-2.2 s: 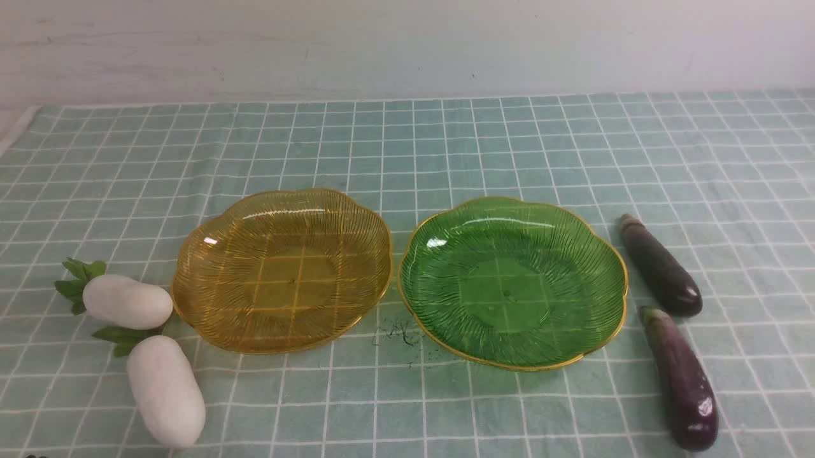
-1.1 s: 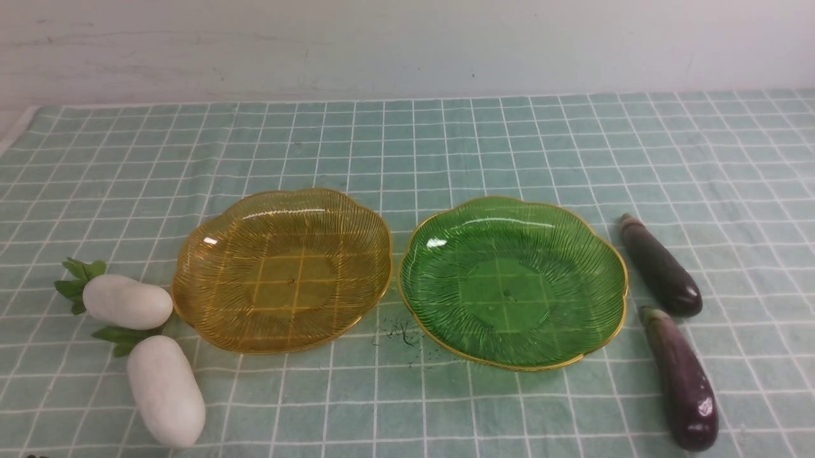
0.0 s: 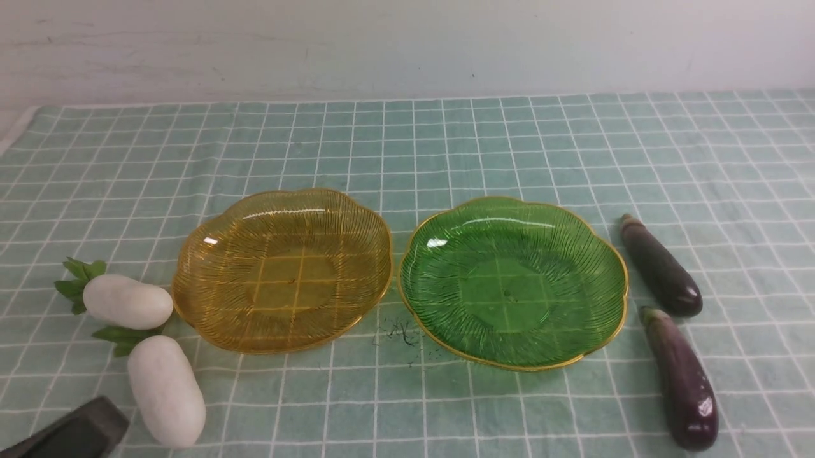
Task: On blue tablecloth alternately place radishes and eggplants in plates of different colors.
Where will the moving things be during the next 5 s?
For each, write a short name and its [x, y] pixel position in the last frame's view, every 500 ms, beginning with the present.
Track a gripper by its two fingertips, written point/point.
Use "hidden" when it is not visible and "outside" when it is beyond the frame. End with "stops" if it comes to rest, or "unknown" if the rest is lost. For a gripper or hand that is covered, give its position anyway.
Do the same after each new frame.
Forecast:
purple eggplant: [684, 380] [684, 380] [684, 380] [700, 375] [640, 349] [561, 319] [491, 294] [472, 294] stops
dark eggplant: [662, 267] [662, 267] [662, 267] [662, 267] [663, 268] [665, 268] [666, 268] [666, 268] [671, 254] [636, 232] [532, 233]
robot's left gripper: [106, 417]/[106, 417] outside outside outside outside outside stops
robot's right gripper: outside [776, 384]/[779, 384] [685, 369]/[729, 362] [674, 401]/[724, 395] [630, 271]/[670, 273] [513, 281]/[544, 274] [513, 256]/[565, 245] [661, 237]/[719, 228] [650, 302]/[697, 295] [640, 199]/[674, 199] [527, 262]/[555, 259]

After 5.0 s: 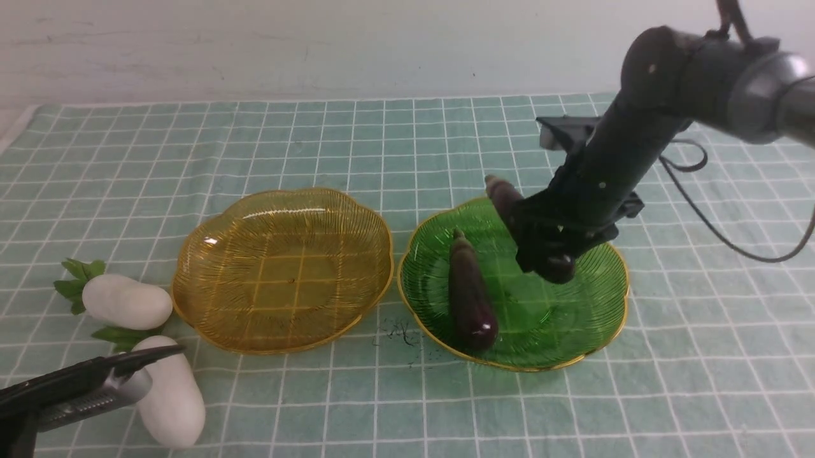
dark eggplant: [532, 233] [517, 256] [502, 280] stops
white radish with leaves: [163, 387] [163, 387] [163, 387] [162, 389] [142, 391] [104, 329] [226, 233] [275, 281] [267, 285] [278, 284] [279, 285]
white radish with leaves: [121, 300] [121, 300] [121, 300] [121, 300] [121, 303] [122, 312] [113, 316] stops
robot's left gripper: outside outside [15, 386]/[79, 371] [110, 377]/[175, 361] [131, 426]/[185, 414] [69, 342]/[132, 326] [223, 252]/[265, 233] [247, 265]/[288, 244] [117, 159]/[164, 148] outside [4, 341]/[43, 317]
robot's right gripper: [527, 262]/[555, 259] [518, 226]/[576, 222] [683, 163]/[735, 154] outside outside outside outside outside outside outside outside

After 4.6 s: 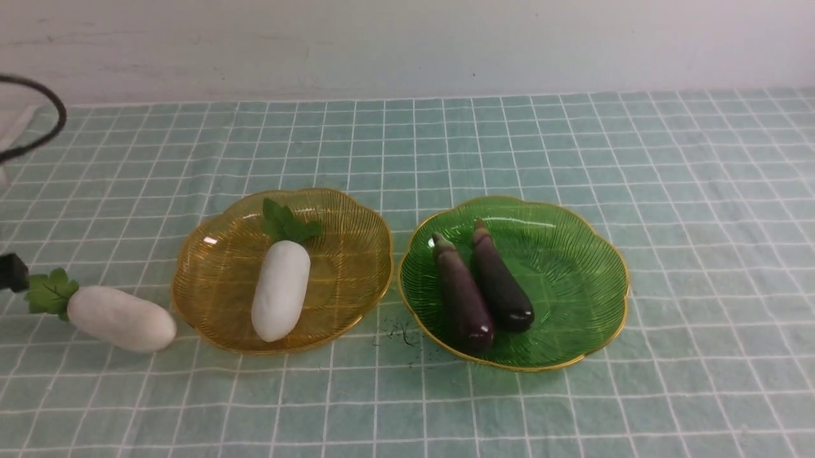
white radish with leaves: [281, 284] [278, 286] [276, 286] [275, 287] [273, 288] [276, 288] [287, 286] [307, 280] [303, 282] stops
white radish with leaves: [113, 316] [113, 316] [118, 312] [110, 313] [103, 259] [154, 245] [230, 274] [260, 261] [255, 262] stops
robot's left gripper: outside [18, 333]/[64, 300] [69, 349]/[116, 301] [90, 332]/[119, 293] [79, 292]/[115, 264] [171, 232]/[213, 228] [189, 241]/[241, 247] [190, 252]/[236, 258] [207, 254]/[208, 254] [186, 218]/[186, 218] [113, 200]/[113, 200]

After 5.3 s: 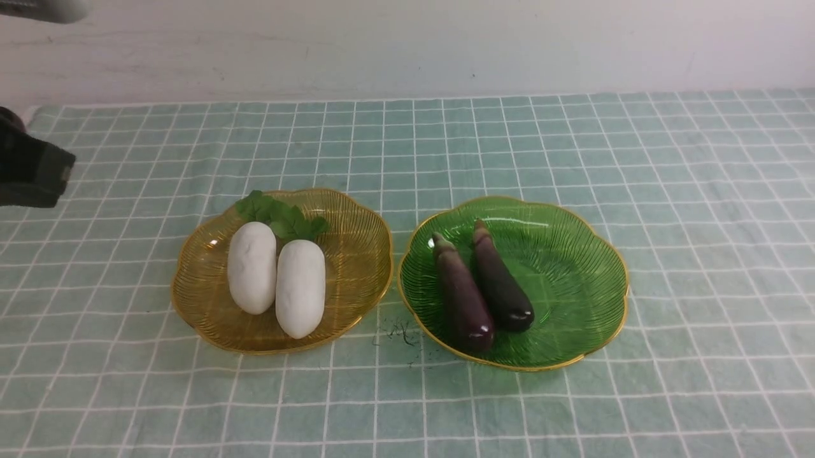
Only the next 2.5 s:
robot's left gripper: [42, 187]/[42, 187] outside outside [14, 364]/[14, 364] [56, 455]/[56, 455] outside

